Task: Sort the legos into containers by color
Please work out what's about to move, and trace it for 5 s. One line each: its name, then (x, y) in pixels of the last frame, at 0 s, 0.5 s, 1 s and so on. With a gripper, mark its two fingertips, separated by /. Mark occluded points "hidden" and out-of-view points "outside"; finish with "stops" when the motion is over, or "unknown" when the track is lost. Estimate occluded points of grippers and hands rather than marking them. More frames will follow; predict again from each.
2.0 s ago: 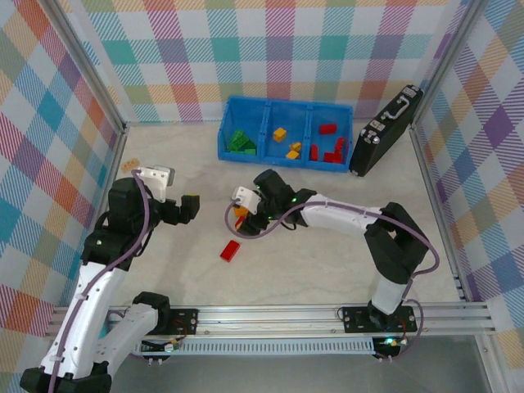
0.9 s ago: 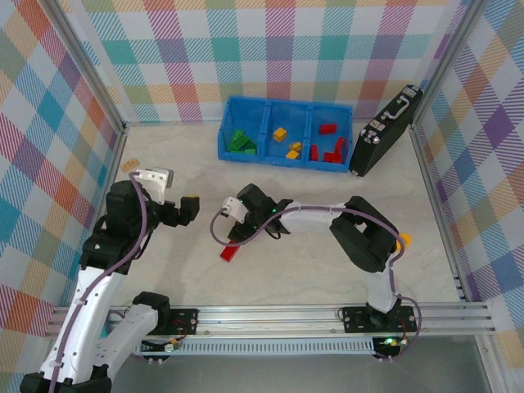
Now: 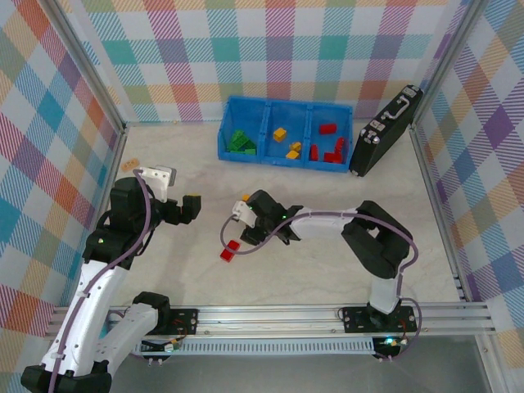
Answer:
robot's right gripper: (245, 233)/(253, 217) (249, 235)/(256, 215) (250, 231)/(257, 207) (253, 240)/(254, 215) (257, 239)/(256, 223) (258, 232)/(258, 224) (298, 167)/(303, 160) (322, 135)/(328, 130) (326, 146)/(336, 140) (312, 150)/(325, 133) (254, 215)/(247, 190)

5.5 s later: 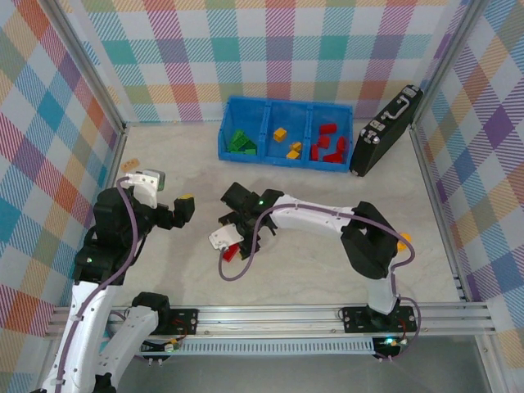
long red lego brick: (230, 251) (230, 251) (230, 251) (234, 248) (242, 241) (280, 191) (315, 145) hidden hidden hidden (333, 140)
robot's left gripper: (157, 187)/(189, 195) (156, 187)/(189, 195) (157, 188)/(190, 196) (157, 188)/(190, 196) (158, 188)/(190, 196) (164, 187)/(195, 195) (177, 183)/(205, 189) (191, 190)/(218, 191) (217, 193)/(240, 203) (226, 195)/(240, 216) (238, 204)/(246, 221)
robot's right gripper: (240, 252)/(226, 230) (238, 262)/(224, 241) (238, 263)/(224, 243) (235, 260)/(227, 248) (238, 254)/(234, 246) (280, 197)/(280, 188) (327, 146)/(333, 140) (326, 137)/(333, 131) (320, 135)/(332, 124) (314, 121)/(330, 106) (314, 113)/(332, 94)

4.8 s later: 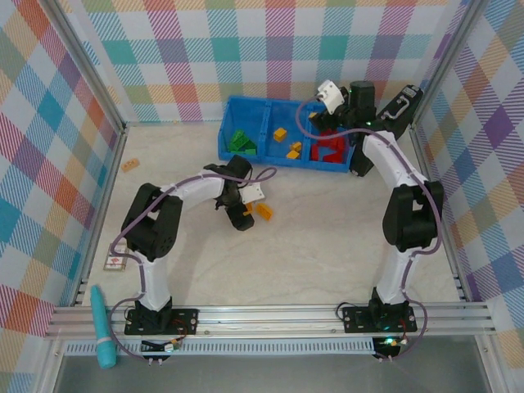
long yellow lego brick: (243, 210) hidden hidden hidden hidden (279, 148) stops
long yellow lego brick: (264, 211) (264, 211) (264, 211) (264, 211) (264, 211) (264, 211) (264, 211) (263, 211) (262, 211) (274, 175) (285, 142)
robot's left gripper: (235, 203)/(246, 224) (242, 210)/(245, 216) (241, 210)/(245, 216) (265, 139)/(270, 145) (275, 132)/(281, 137) (276, 130)/(286, 138) (266, 103)/(280, 114) (203, 98)/(226, 112) (176, 142)/(198, 155) (182, 165)/(202, 180) (207, 188)/(224, 204)
robot's right gripper: (314, 115)/(332, 97) (313, 114)/(332, 95) (319, 129)/(344, 110) (310, 161)/(333, 141) (284, 234)/(298, 206) (276, 238)/(290, 212) (264, 231)/(278, 208) (253, 217)/(269, 199) (260, 217)/(267, 209) (277, 195)/(282, 191) (286, 136)/(291, 132)

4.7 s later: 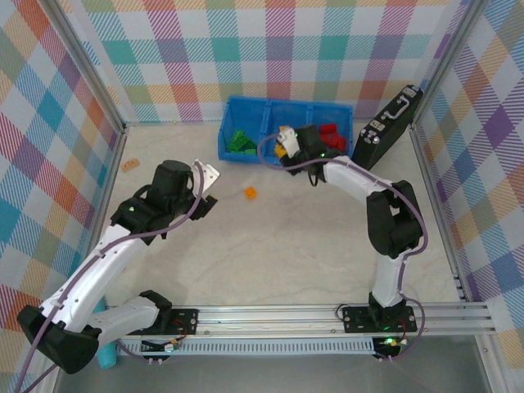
long yellow lego brick: (282, 151) (287, 135) (286, 134) (287, 135) (289, 137) (291, 138) (291, 138) (291, 138) (291, 138) (293, 134) (294, 133)
robot's left gripper: (191, 179)/(209, 195) (220, 193)/(235, 206) (241, 185)/(255, 198) (245, 181)/(258, 192) (242, 190)/(254, 201) (245, 190)/(254, 198) (247, 193)/(253, 197) (260, 173)/(266, 178) (279, 138)/(286, 141) (280, 134)/(293, 140) (218, 120)/(245, 129)
robot's right gripper: (284, 161)/(289, 157) (287, 141)/(292, 137) (286, 139)/(295, 132) (287, 133)/(299, 124) (294, 101)/(313, 90) (297, 110)/(318, 99) (306, 113)/(330, 102) (327, 157)/(358, 146) (324, 182)/(353, 175) (324, 185)/(353, 177) (332, 187)/(361, 184)

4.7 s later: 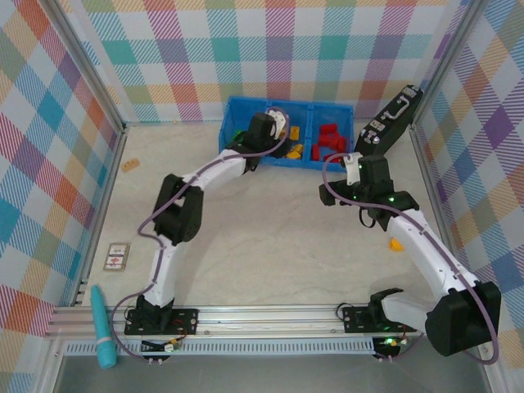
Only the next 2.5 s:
robot's left gripper: (271, 132)/(287, 140) (170, 147)/(203, 150) (156, 201)/(185, 197) (163, 195)/(190, 191) (159, 200)/(186, 195) (161, 192)/(189, 188)
robot's right gripper: (325, 188)/(354, 182) (340, 189)/(369, 189) (345, 194)/(374, 196) (350, 194)/(377, 197) (345, 190)/(371, 190) (345, 189)/(372, 188)

